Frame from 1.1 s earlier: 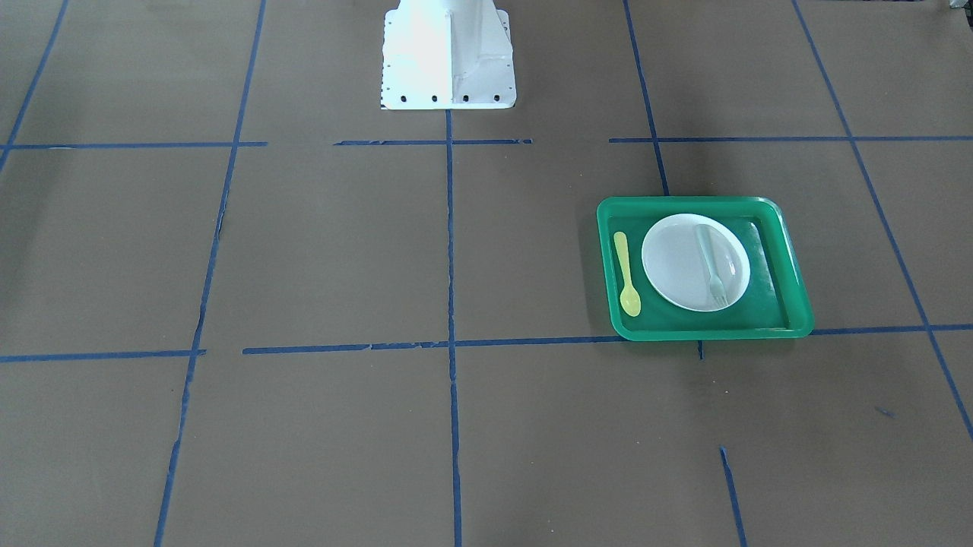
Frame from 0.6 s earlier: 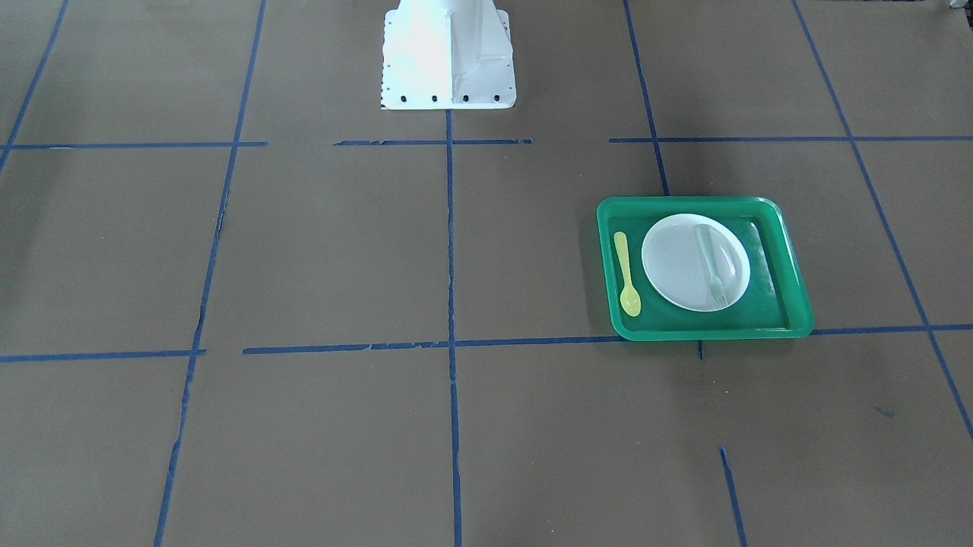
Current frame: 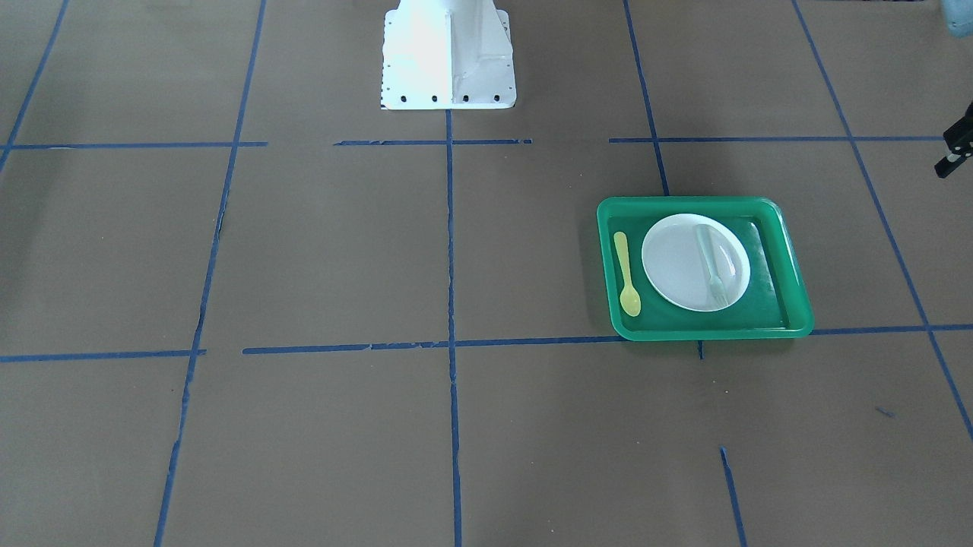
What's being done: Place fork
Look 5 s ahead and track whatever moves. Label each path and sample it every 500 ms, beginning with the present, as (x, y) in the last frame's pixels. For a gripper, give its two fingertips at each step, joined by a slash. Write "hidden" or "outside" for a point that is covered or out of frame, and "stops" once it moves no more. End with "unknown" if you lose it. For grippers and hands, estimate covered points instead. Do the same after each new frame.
pale green plastic fork: (711, 264) (711, 264) (711, 264) (711, 264) (711, 264) (711, 264) (711, 264) (713, 262) (726, 261) (761, 264) (771, 268)
robot's left gripper: outside/(941, 175) (852, 213)/(793, 204) (766, 252)/(714, 246) (730, 253)/(686, 249) (723, 253)/(686, 250) (720, 252)/(689, 250) (711, 252)/(698, 251) (705, 246)/(694, 245) (725, 237)/(715, 236) (757, 245)/(746, 244) (768, 250)/(758, 250)

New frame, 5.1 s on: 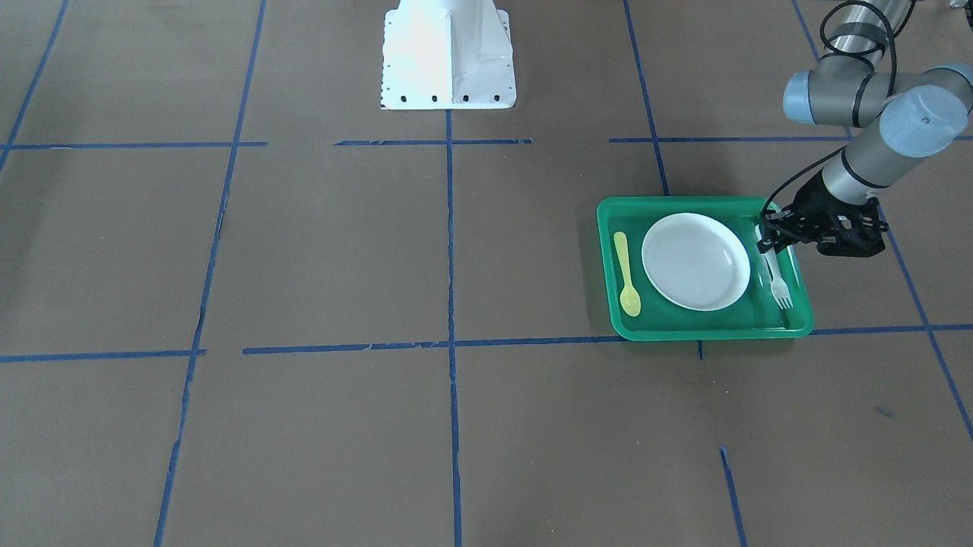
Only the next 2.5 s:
robot's left gripper: (769, 252)/(759, 251) (782, 251)/(752, 249) (820, 249)/(776, 244) (954, 237)/(896, 232) outside outside

